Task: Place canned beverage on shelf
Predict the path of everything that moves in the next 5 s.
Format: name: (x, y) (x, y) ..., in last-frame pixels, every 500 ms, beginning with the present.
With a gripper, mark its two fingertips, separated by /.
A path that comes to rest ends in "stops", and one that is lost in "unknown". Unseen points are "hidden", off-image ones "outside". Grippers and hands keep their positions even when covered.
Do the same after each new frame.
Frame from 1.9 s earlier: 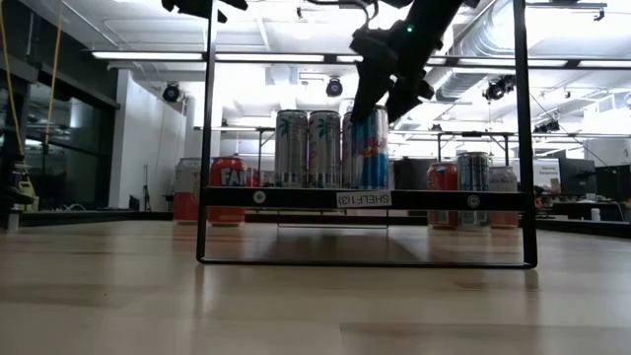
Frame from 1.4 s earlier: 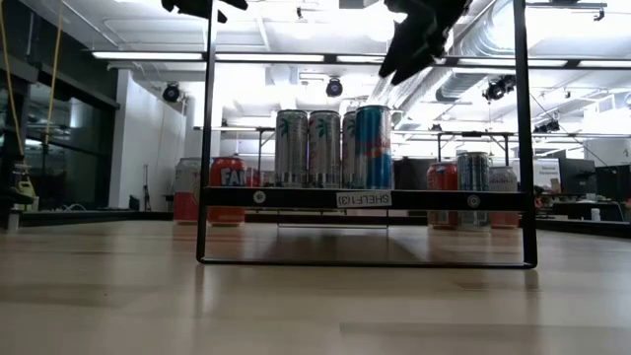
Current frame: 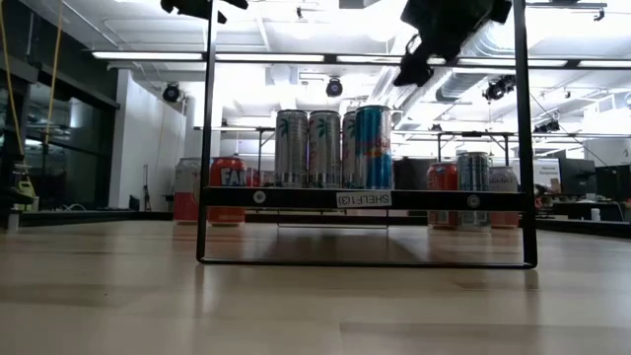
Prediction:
blue and silver Red Bull can: (373, 152) (373, 152) (373, 152) (373, 152) (373, 152) (374, 151) (361, 141) (350, 152) stops
robot's right gripper: (414, 59)/(395, 87) (389, 75)/(382, 107) (377, 69)/(369, 95) (377, 93)/(369, 106) (374, 115)/(363, 125) (370, 122)/(364, 129) (350, 109)/(363, 116) (337, 128)/(356, 132) (327, 129)/(357, 135) (365, 119)/(372, 122) (357, 113)/(357, 125)

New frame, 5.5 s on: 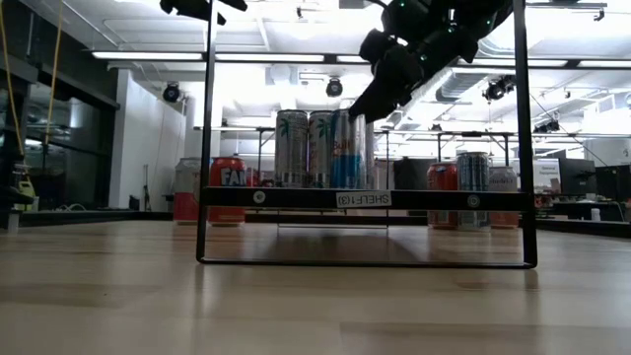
blue and silver Red Bull can: (348, 153) (339, 148) (328, 142) (309, 142) (292, 153) stops
robot's right gripper: (349, 114)/(346, 126) (342, 121)/(342, 128) (335, 117)/(345, 124) (297, 107)/(314, 113) (281, 123)/(301, 127) (275, 125)/(299, 130) (275, 126)/(298, 130) (275, 126)/(298, 131) (274, 126)/(297, 130) (274, 125)/(297, 129) (272, 123)/(301, 128)

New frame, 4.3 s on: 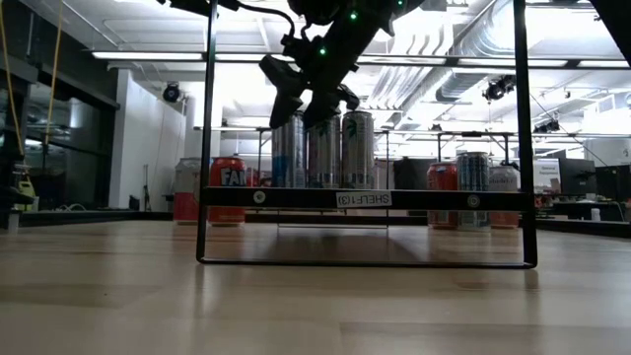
robot's left gripper: (219, 17)/(235, 10) (219, 17)/(235, 10) (219, 17)/(235, 10) (220, 17)/(236, 10) (227, 18)/(242, 2) (253, 19)/outside (247, 29)/outside (192, 138)/(220, 136) (186, 167)/(215, 166) (182, 177)/(208, 178) (204, 144)/(220, 142)
robot's right gripper: (274, 125)/(297, 129) (273, 123)/(298, 128) (272, 115)/(302, 122) (315, 83)/(336, 89) (415, 86)/(435, 95) outside/(435, 31) (417, 2)/(427, 36) (401, 28)/(414, 59) (396, 37)/(410, 67) stops

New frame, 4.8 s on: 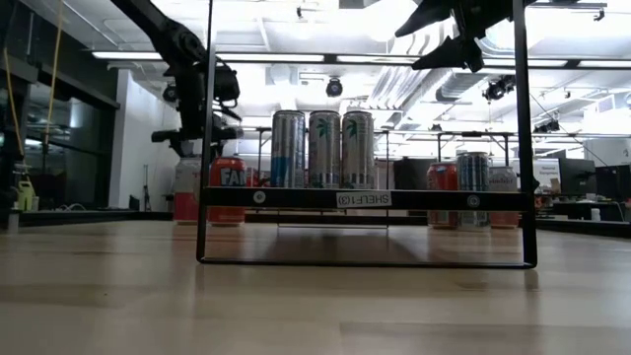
blue and silver Red Bull can: hidden hidden (318, 0) (326, 53) (338, 113) (353, 133) (358, 142) (355, 149) stops
robot's left gripper: (194, 172)/(210, 172) (230, 54)/(242, 45) outside (330, 45)/(321, 38) (342, 111)/(334, 106) (359, 115)/(354, 108) (361, 133)/(356, 129) (356, 135)/(353, 135) (356, 136)/(351, 135) (368, 104)/(364, 100) (311, 76)/(312, 51)
robot's right gripper: (396, 37)/(411, 67) (396, 37)/(411, 68) (396, 44)/(414, 71) (400, 33)/(417, 56) (405, 35)/(422, 57) (405, 34)/(421, 57) (404, 34)/(421, 56) (404, 33)/(421, 56) (404, 33)/(421, 55) (403, 30)/(419, 53) (398, 33)/(412, 57)

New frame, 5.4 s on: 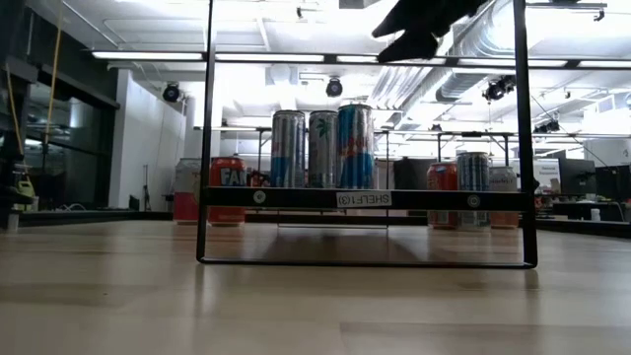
blue and silver Red Bull can: (355, 151) (355, 151) (355, 151) (351, 148) (340, 140) (332, 138) (326, 144) (322, 150) stops
robot's right gripper: (373, 38)/(376, 61) (361, 82)/(353, 98) (361, 114)/(346, 125) (358, 115)/(347, 123) (345, 107)/(349, 117) (330, 92)/(348, 102) (318, 116)/(336, 121) (312, 117)/(332, 123) stops

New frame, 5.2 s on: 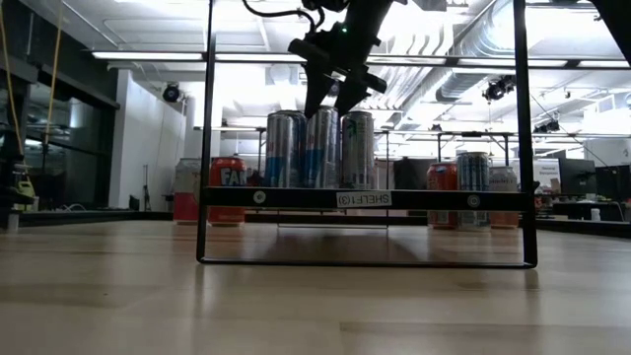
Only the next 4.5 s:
robot's left gripper: outside outside outside outside (259, 32)/(271, 12) (240, 77)/(257, 59) (250, 122)/(251, 121) (263, 137)/(263, 137) (273, 132)/(273, 132) (264, 129)/(264, 129)
robot's right gripper: (311, 117)/(331, 122) (308, 116)/(334, 123) (312, 100)/(335, 108) (356, 62)/(368, 70) (420, 71)/(431, 84) (420, 36)/(427, 67) (420, 69)/(421, 70) stops

